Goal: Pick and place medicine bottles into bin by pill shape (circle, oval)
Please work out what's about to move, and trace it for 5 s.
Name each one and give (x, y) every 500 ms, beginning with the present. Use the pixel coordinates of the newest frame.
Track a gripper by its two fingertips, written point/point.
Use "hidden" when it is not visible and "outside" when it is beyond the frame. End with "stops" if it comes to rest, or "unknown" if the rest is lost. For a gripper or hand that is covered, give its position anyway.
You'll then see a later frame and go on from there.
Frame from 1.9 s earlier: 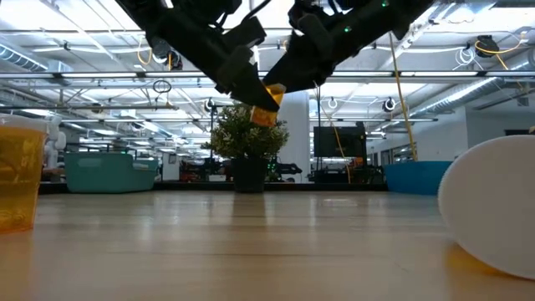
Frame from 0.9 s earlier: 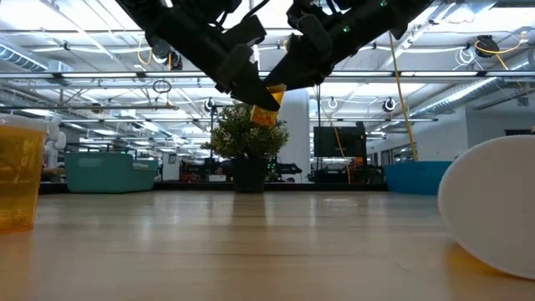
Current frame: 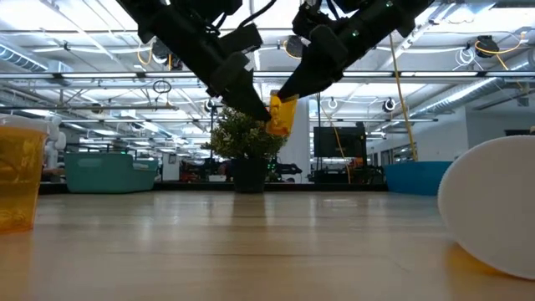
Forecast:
amber pill bottle with white cap: (283, 114) (329, 115) (372, 128) (393, 150) (399, 161) hidden hidden hidden hidden hidden hidden
robot's left gripper: (263, 118)/(269, 120) (251, 129)/(258, 131) (252, 129)/(259, 130) (253, 127)/(260, 128) (255, 126)/(262, 127) (255, 126)/(262, 127) (255, 126)/(262, 126) (256, 127)/(262, 126) (256, 126)/(263, 125) (254, 125)/(260, 123) (203, 111)/(196, 100)
robot's right gripper: (280, 96)/(283, 100) (325, 104)/(329, 104) (365, 119)/(373, 117) (386, 140)/(396, 137) (391, 154)/(403, 151) (393, 163)/(405, 161) (394, 163)/(407, 160) (393, 156)/(409, 153) (387, 122)/(400, 125) (386, 75)/(385, 89) (381, 61)/(371, 76)

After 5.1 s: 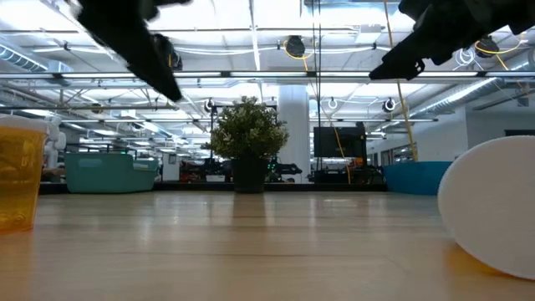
amber pill bottle with white label: (8, 174) (8, 174) (8, 174) (9, 174) (11, 174) (13, 175) (22, 174) (35, 172) (65, 158) (114, 156) (146, 156)
robot's left gripper: (181, 102)/(167, 84) (44, 87)/outside outside (2, 217)/outside (39, 225)/outside (34, 227)/outside (19, 229)/outside (38, 223)/outside (83, 186)/(43, 191) (126, 194)/(101, 200) (162, 186)/(146, 191)
robot's right gripper: (382, 60)/(371, 75) (388, 50)/(373, 67) (383, 35)/(368, 51) (375, 15)/(361, 32) (372, 14)/(359, 31) (372, 13)/(359, 31) (370, 17)/(359, 33) (334, 38)/(330, 57) (234, 33)/(237, 61) (152, 66)/(172, 90) (153, 94)/(172, 112)

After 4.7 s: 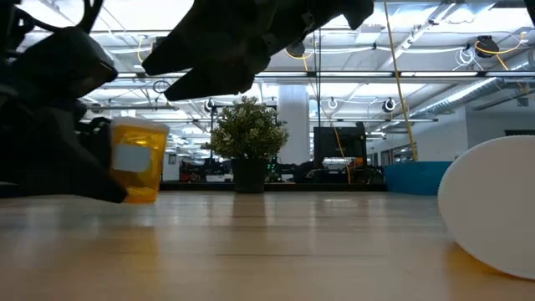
amber pill bottle with white label: (136, 160) (152, 154) (165, 148) (167, 147) (179, 135) (230, 111) (313, 96) (363, 99) (390, 110) (401, 124) (404, 135)
robot's left gripper: (144, 193)/(125, 200) (164, 185)/(148, 189) (171, 182)/(157, 186) (174, 178)/(160, 181) (175, 176)/(164, 177) (176, 173)/(165, 173) (176, 173)/(167, 169) (198, 155)/(194, 151) (201, 159)/(200, 152) stops
robot's right gripper: (152, 71)/(172, 97) (151, 104)/(171, 117) (155, 110)/(170, 122) (159, 114)/(171, 124) (160, 112)/(169, 122) (219, 78)/(219, 91) (309, 73)/(309, 82) (359, 84)/(363, 88) (381, 97)/(389, 97) (402, 122)/(412, 119) (398, 123)/(409, 122)

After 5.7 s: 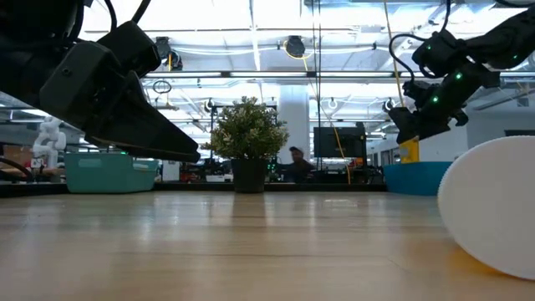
amber pill bottle with white label: (409, 150) (420, 153) (431, 156) (442, 159) (443, 167) hidden hidden hidden hidden hidden hidden
robot's left gripper: (200, 159)/(197, 151) (203, 159)/(200, 152) (215, 154)/(213, 141) (218, 144)/(218, 124) (223, 134)/(220, 116) (224, 131)/(221, 112) (223, 135)/(219, 116) (222, 137)/(220, 116) (222, 137)/(220, 113) (229, 129)/(225, 104) (262, 57)/(262, 7)
robot's right gripper: (400, 139)/(413, 137) (402, 124)/(416, 121) (424, 143)/(443, 141) (430, 149)/(449, 148) (431, 158)/(449, 159) (427, 158)/(450, 159) (413, 142)/(435, 144) (388, 102)/(404, 107) (368, 69)/(372, 83) (395, 69)/(390, 83) (388, 71)/(380, 84)

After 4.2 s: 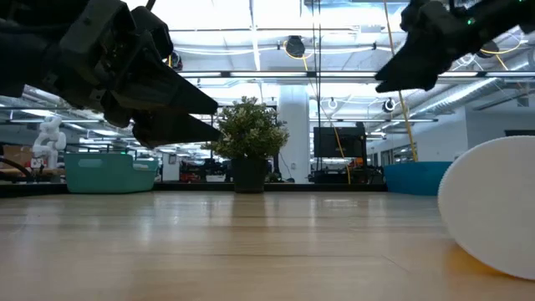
amber pill bottle with white cap: (506, 206) (506, 206) (506, 206) (507, 206) (507, 206) (507, 206) (475, 206) (435, 205) (431, 204) (466, 205) (469, 205)
robot's left gripper: (220, 136)/(217, 110) (243, 110)/(243, 88) (288, 53)/outside (408, 7)/outside (363, 26)/outside (321, 58)/outside (295, 60)/(338, 6) (297, 58)/(344, 4) (336, 85)/(421, 4) (388, 121)/(493, 95) (401, 124)/(528, 96)
robot's right gripper: (375, 77)/(377, 88) (397, 72)/(389, 85) (407, 66)/(390, 84) (483, 37)/(437, 68) (527, 58)/(424, 99) outside/(411, 166) (527, 231)/(412, 221) (415, 199)/(364, 197) (419, 113)/(377, 121) (480, 73)/(419, 91) (477, 77)/(419, 91)

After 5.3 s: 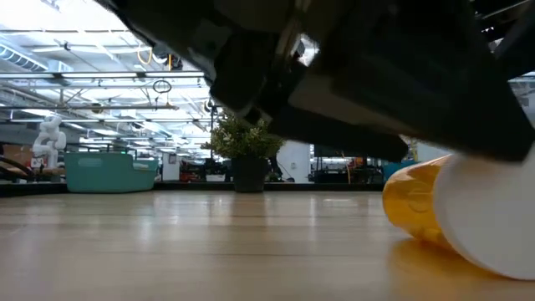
amber pill bottle with white cap: (474, 205) (493, 205) (488, 200) (477, 199) (482, 200) (486, 199) (487, 198) (487, 198) (487, 198) (486, 193) (485, 187)
robot's left gripper: (406, 144)/(530, 134) (405, 181)/outside (346, 180)/(410, 208) (380, 136)/(465, 120) (401, 167)/(502, 183) (417, 184)/(500, 201) (424, 183)/(485, 200) (424, 181)/(483, 199) (426, 176)/(487, 191) (430, 176)/(481, 189) (430, 175)/(481, 188)
robot's right gripper: (477, 77)/(419, 91) (478, 78)/(419, 92) (481, 79)/(422, 95) (510, 97)/(446, 111) (527, 101)/(458, 114) (525, 102)/(457, 114) (512, 100)/(451, 113) outside/(471, 80) outside/(472, 107) outside/(468, 123) (521, 124)/(451, 144)

